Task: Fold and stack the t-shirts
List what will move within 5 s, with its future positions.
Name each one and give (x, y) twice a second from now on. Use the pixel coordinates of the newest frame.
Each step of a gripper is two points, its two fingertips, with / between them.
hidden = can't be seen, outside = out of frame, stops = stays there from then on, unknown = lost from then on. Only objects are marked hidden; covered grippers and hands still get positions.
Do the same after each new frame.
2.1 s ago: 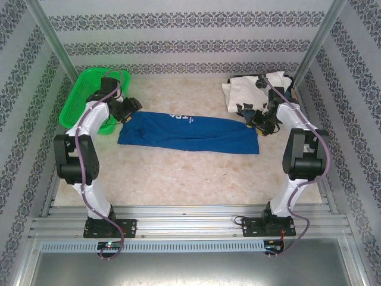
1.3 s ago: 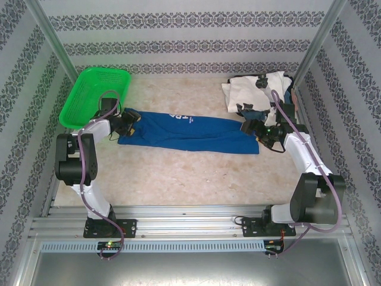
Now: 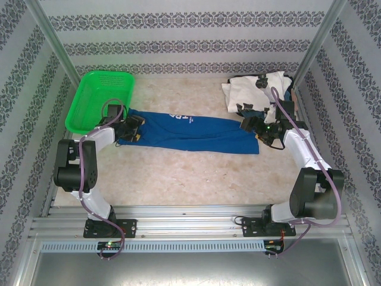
robot's left gripper: (140, 134)/(143, 123) (137, 133)/(140, 123) (136, 127)/(138, 122) (137, 124)/(137, 124) (135, 127)/(135, 126) (134, 129)/(134, 128) (132, 117)/(132, 117) (131, 116)/(131, 116) (130, 116)/(130, 116) stops
robot's right gripper: (242, 127)/(255, 136) (245, 128)/(258, 137) (244, 128)/(257, 137) (245, 129)/(258, 138) (246, 129)/(259, 138) (248, 130)/(261, 140) (251, 129)/(260, 137) (252, 129)/(258, 136) (257, 131)/(257, 131) (256, 127)/(261, 133) (257, 131)/(257, 131)

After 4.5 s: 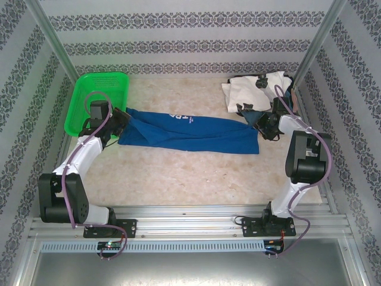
robot's left gripper: (128, 117)/(128, 117) (128, 118)/(128, 117) (124, 117)/(125, 117) (122, 129)/(122, 129) (117, 137)/(117, 137) (110, 151)/(110, 150) (110, 149)/(110, 149) (111, 136)/(112, 136) (114, 130)/(114, 130) (116, 127)/(116, 127) (120, 121)/(121, 121)
robot's right gripper: (256, 127)/(260, 133) (257, 131)/(257, 131) (262, 127)/(262, 127) (261, 151)/(261, 152) (261, 159)/(261, 159) (261, 166)/(261, 166) (262, 167)/(262, 167) (262, 156)/(262, 156) (261, 149)/(262, 149) stops

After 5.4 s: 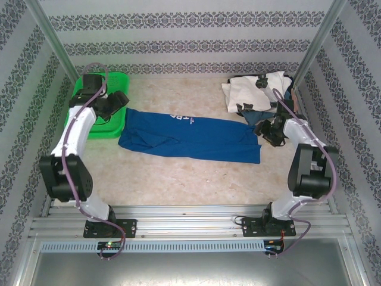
blue t-shirt with white lettering: (188, 137) (188, 137) (188, 137) (189, 137) (190, 137) (189, 138) (188, 147) (188, 158) (187, 162) stops
robot's left gripper: (113, 111)/(125, 102) (119, 145)/(127, 140) (121, 146)/(127, 143) (124, 142)/(131, 140) (121, 140)/(126, 139) (128, 141)/(128, 141) (122, 145)/(122, 145) (116, 171)/(120, 169) (125, 168)/(134, 161) (132, 171)/(137, 163) (135, 168)/(136, 166)
robot's right gripper: (257, 134)/(267, 141) (245, 149)/(258, 159) (244, 156)/(257, 165) (244, 156)/(257, 166) (244, 153)/(257, 162) (248, 156)/(254, 160) (254, 156)/(255, 156) (254, 172)/(261, 177) (240, 154)/(256, 162) (232, 157)/(248, 164) (231, 158)/(248, 164)

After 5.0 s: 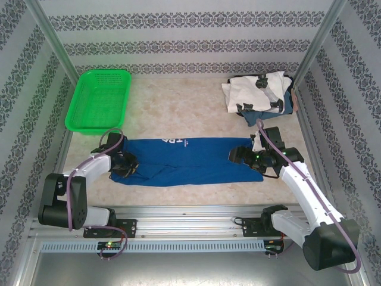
robot's left gripper: (135, 168)/(136, 166) (136, 156)/(136, 156) (137, 151)/(137, 151) (139, 145)/(143, 139) (139, 154)/(145, 145) (147, 165)/(152, 155) (153, 158)/(154, 157) (158, 147)/(158, 146) (156, 152)/(160, 145) stops

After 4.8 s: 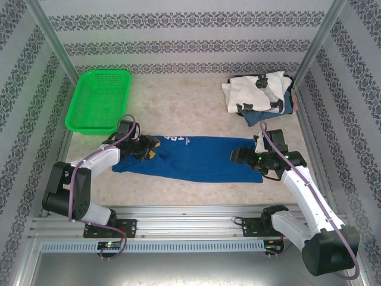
robot's left gripper: (156, 152)/(159, 145) (156, 150)/(158, 146) (157, 150)/(157, 149) (166, 137)/(166, 137) (156, 131)/(165, 119) (134, 170)/(138, 166) (119, 178)/(123, 172) (114, 175)/(119, 169) (124, 143)/(139, 133) (132, 142)/(143, 135) (140, 150)/(147, 145)
robot's right gripper: (233, 158)/(250, 164) (234, 157)/(250, 164) (234, 157)/(250, 164) (234, 158)/(251, 165) (228, 161)/(245, 168) (229, 165)/(239, 171) (239, 166)/(249, 172) (246, 163)/(259, 173) (242, 142)/(262, 151) (238, 146)/(248, 151) (240, 163)/(245, 166)

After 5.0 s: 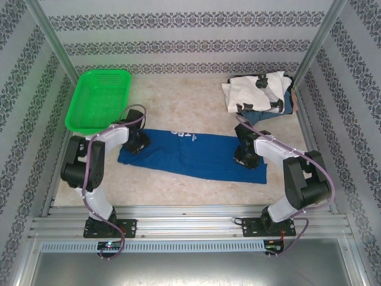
blue t-shirt with white lettering: (193, 155) (199, 144) (196, 145) (195, 145) (195, 145) (196, 140) (198, 133) stops
robot's left gripper: (140, 151)/(147, 146) (155, 118)/(162, 114) (170, 100)/(176, 96) (176, 95)/(186, 84) (166, 99)/(179, 89) (177, 138)/(192, 131) (186, 123)/(202, 118) (166, 137)/(183, 128) (174, 177)/(186, 168) (181, 186)/(191, 177) (182, 187)/(186, 184)
robot's right gripper: (240, 163)/(245, 166) (226, 174)/(232, 177) (194, 177)/(198, 181) (182, 166)/(191, 176) (222, 164)/(234, 173) (223, 176)/(237, 182) (220, 183)/(232, 189) (229, 171)/(241, 180) (227, 172)/(237, 180) (226, 174)/(235, 181) (228, 180)/(232, 182)

